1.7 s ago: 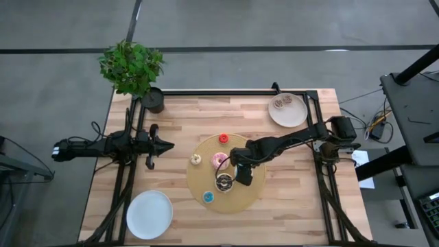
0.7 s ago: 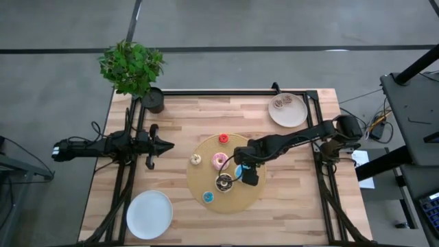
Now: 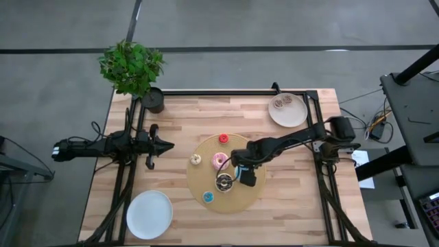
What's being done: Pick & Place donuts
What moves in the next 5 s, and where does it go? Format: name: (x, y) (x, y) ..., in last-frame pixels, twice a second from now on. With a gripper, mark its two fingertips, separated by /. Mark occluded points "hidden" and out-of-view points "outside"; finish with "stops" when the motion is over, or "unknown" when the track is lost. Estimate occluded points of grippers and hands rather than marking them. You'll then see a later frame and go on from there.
large blue frosted donut: (244, 172) (244, 172) (244, 172) (243, 172) (243, 171) (242, 170) (238, 169) (228, 166) (219, 163) (215, 160) (207, 158)
robot's right gripper: (243, 173)/(246, 163) (243, 173)/(245, 163) (244, 172)/(247, 163) (245, 171)/(247, 164) (245, 170)/(246, 165) (244, 170)/(245, 165) (238, 168)/(239, 164) (228, 166)/(229, 162) (219, 162)/(220, 158) (212, 158)/(212, 153) (208, 157)/(208, 153)

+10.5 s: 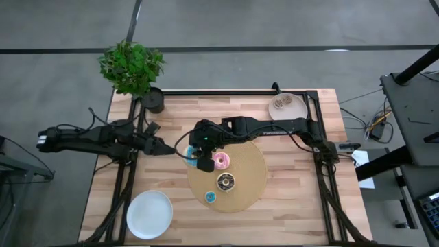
robot's left gripper: (179, 153)/(179, 154) (177, 153)/(178, 154) (178, 149)/(180, 151) (181, 150)/(184, 151) (181, 149)/(185, 150) (184, 149)/(189, 150) (184, 149)/(189, 151) (186, 150)/(191, 153) (187, 152)/(192, 154) stops

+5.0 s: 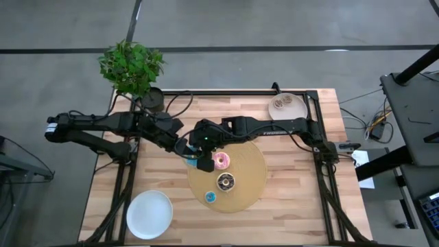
large blue frosted donut: (193, 156) (193, 156) (193, 156) (193, 156) (193, 156) (192, 157) (191, 160) (185, 173) (172, 186) (161, 196) (154, 200)
robot's left gripper: (190, 151)/(193, 153) (190, 152)/(193, 153) (191, 152)/(193, 153) (191, 152)/(193, 153) (191, 152)/(193, 153) (190, 152)/(193, 153) (190, 153)/(193, 154) (184, 168)/(185, 169) (174, 181)/(174, 183) (162, 190)/(162, 194) (154, 195)/(154, 199)
robot's right gripper: (193, 153)/(194, 147) (193, 153)/(194, 147) (193, 153)/(194, 147) (193, 153)/(194, 147) (193, 155)/(194, 145) (193, 156)/(194, 144) (198, 153)/(199, 140) (208, 147)/(209, 134) (212, 146)/(213, 134) stops

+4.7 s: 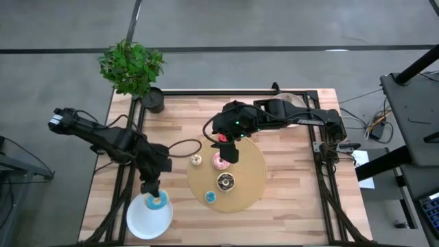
robot's left gripper: (159, 194)/(159, 197) (153, 195)/(153, 199) (152, 195)/(152, 199) (153, 198)/(152, 202) stops

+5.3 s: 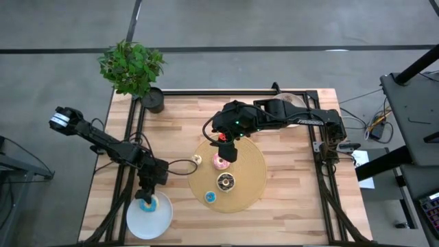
robot's left gripper: (153, 199)/(150, 204) (153, 196)/(151, 202) (154, 194)/(152, 200) (155, 192)/(153, 198) (159, 189)/(157, 195) (174, 173)/(172, 181) (177, 163)/(176, 171) (180, 160)/(180, 168) (185, 156)/(186, 164) (188, 152)/(189, 160) (192, 152)/(193, 160)
robot's right gripper: (211, 144)/(213, 132) (212, 144)/(213, 133) (212, 144)/(213, 133) (212, 145)/(214, 134) (213, 146)/(214, 135) (217, 147)/(218, 136) (225, 148)/(225, 137) (232, 145)/(233, 133) (243, 141)/(245, 131) (259, 139)/(261, 128) (264, 139)/(266, 129)

